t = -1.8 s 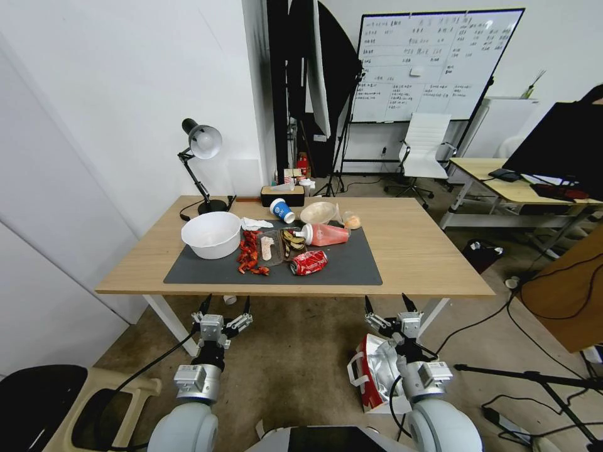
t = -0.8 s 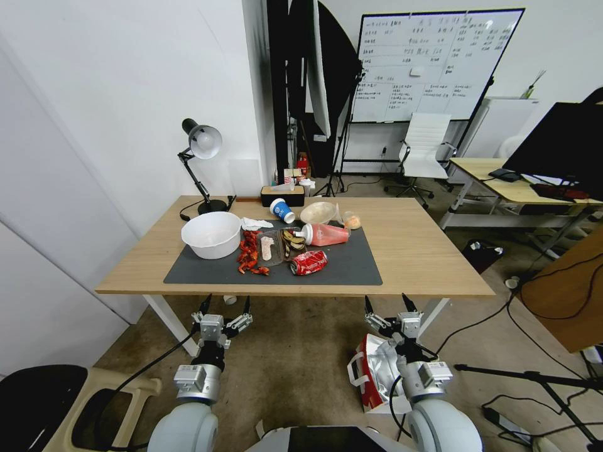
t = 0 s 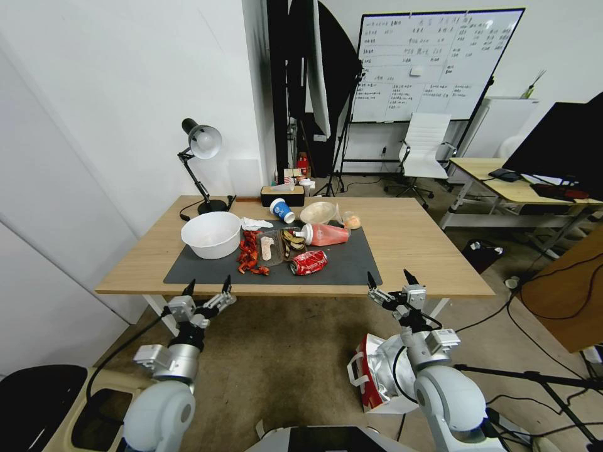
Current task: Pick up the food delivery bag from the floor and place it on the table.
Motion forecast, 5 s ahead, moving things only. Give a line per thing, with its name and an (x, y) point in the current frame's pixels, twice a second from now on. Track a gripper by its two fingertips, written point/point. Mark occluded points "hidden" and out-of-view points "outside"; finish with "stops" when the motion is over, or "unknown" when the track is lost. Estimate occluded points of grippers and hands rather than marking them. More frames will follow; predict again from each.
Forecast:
red and white delivery bag: (387, 374) (388, 373) (390, 372) (392, 371) (393, 369) (395, 368) (397, 366) (399, 364) (401, 363) stops

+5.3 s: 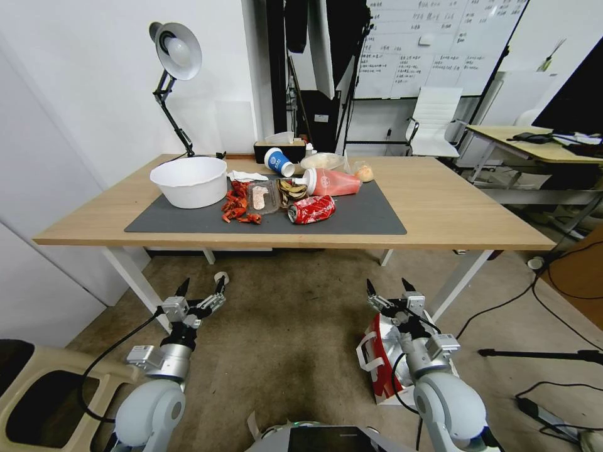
red and white delivery bag: (406, 359) (408, 357) (410, 355) (413, 353) (415, 351) (418, 349) (421, 347) stops
right gripper: (367, 279)/(402, 278) (367, 278)/(401, 278) (368, 277)/(403, 277) (368, 277)/(403, 277) (368, 276)/(403, 277) (368, 276)/(403, 276) (368, 277)/(403, 277) (383, 279)/(419, 279) (407, 281)/(445, 280) (430, 286)/(468, 285) (439, 298)/(468, 296)

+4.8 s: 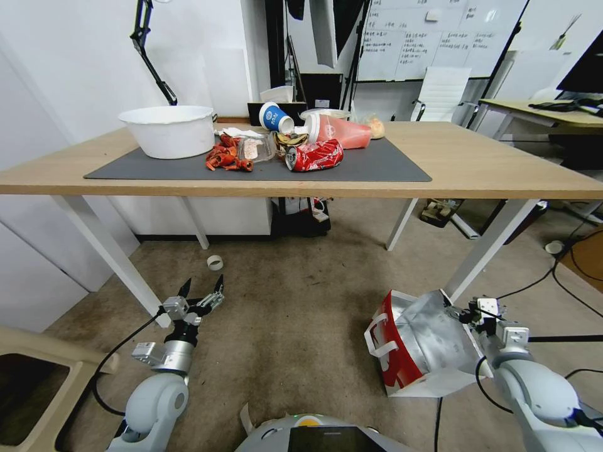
red and white delivery bag: (423, 346) (423, 346) (423, 346) (423, 346) (423, 346) (406, 342) (382, 322) (377, 325) (374, 341) (371, 347) (371, 345)
right gripper: (442, 297)/(473, 296) (436, 300)/(463, 297) (432, 303)/(455, 300) (435, 308)/(447, 306) (440, 311)/(444, 310) (426, 305)/(429, 304) (397, 281)/(400, 280) (373, 267)/(376, 266) (359, 265)/(362, 263) stops

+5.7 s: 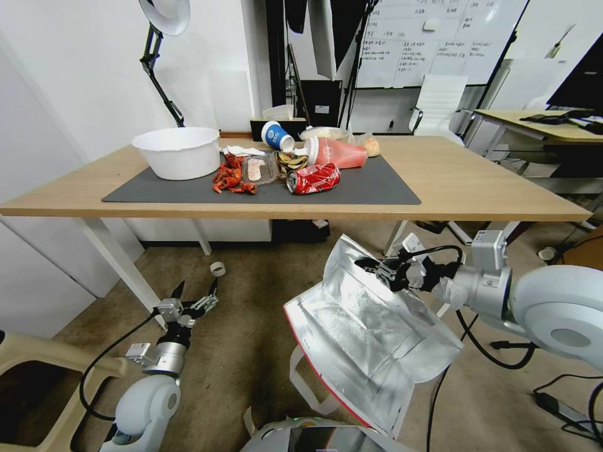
red and white delivery bag: (370, 341) (369, 345) (367, 349) (364, 352) (363, 353) stops
right gripper: (354, 263)/(357, 261) (349, 265)/(352, 263) (344, 267)/(347, 266) (340, 270)/(343, 268) (337, 272)/(340, 270) (335, 272)/(338, 271) (335, 273)/(337, 271) (333, 274)/(336, 273) (332, 276)/(335, 274) stops

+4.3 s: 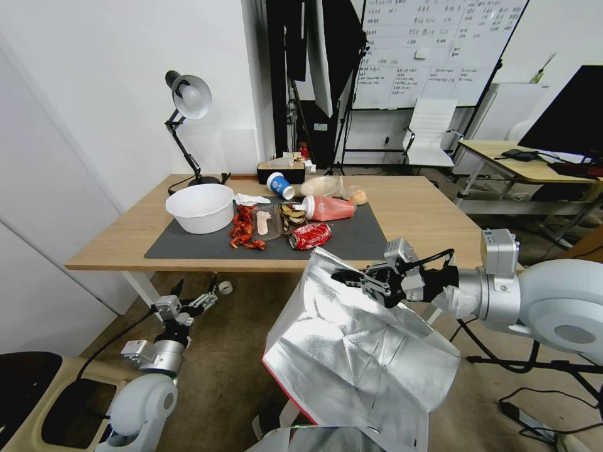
red and white delivery bag: (360, 355) (359, 355) (359, 355) (358, 354) (357, 353) (356, 353) (356, 353) (349, 327) (391, 255) (419, 222) (420, 220)
left gripper: (184, 279)/(216, 276) (184, 279)/(216, 276) (184, 279)/(216, 276) (183, 279)/(216, 276) (183, 279)/(216, 276) (183, 280)/(216, 277) (184, 277)/(216, 275) (183, 277)/(216, 275) (186, 279)/(218, 277) (191, 280)/(222, 278) (197, 279)/(226, 278)
right gripper: (331, 277)/(334, 275) (329, 277)/(332, 275) (328, 277)/(331, 275) (328, 275)/(331, 273) (328, 274)/(331, 272) (328, 274)/(331, 272) (328, 274)/(331, 272) (339, 236)/(342, 234) (407, 191)/(410, 189) (452, 179)/(455, 178) (457, 185)/(460, 184)

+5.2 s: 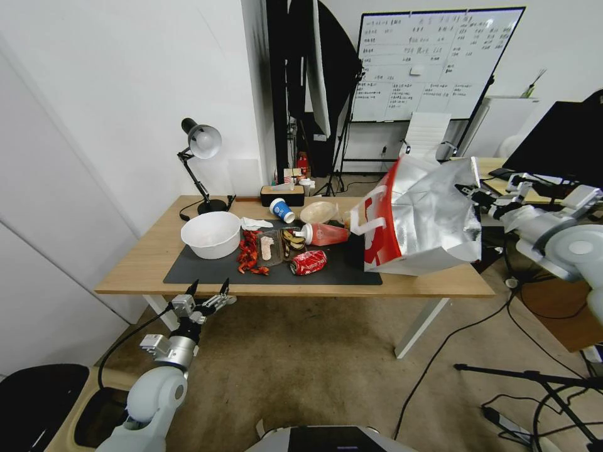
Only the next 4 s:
left gripper: (199, 279)/(228, 278) (198, 278)/(228, 277) (198, 278)/(227, 277) (195, 279)/(225, 277) (191, 277)/(221, 275) (185, 273)/(216, 270) (182, 275)/(213, 271) (178, 275)/(210, 272) (175, 275)/(208, 273)
right gripper: (454, 186)/(457, 185) (446, 188)/(449, 187) (450, 184)/(463, 184) (453, 179)/(478, 178) (459, 175)/(490, 179) (444, 225)/(483, 225) (405, 265)/(437, 263) (399, 273)/(429, 270) (400, 273)/(432, 270)

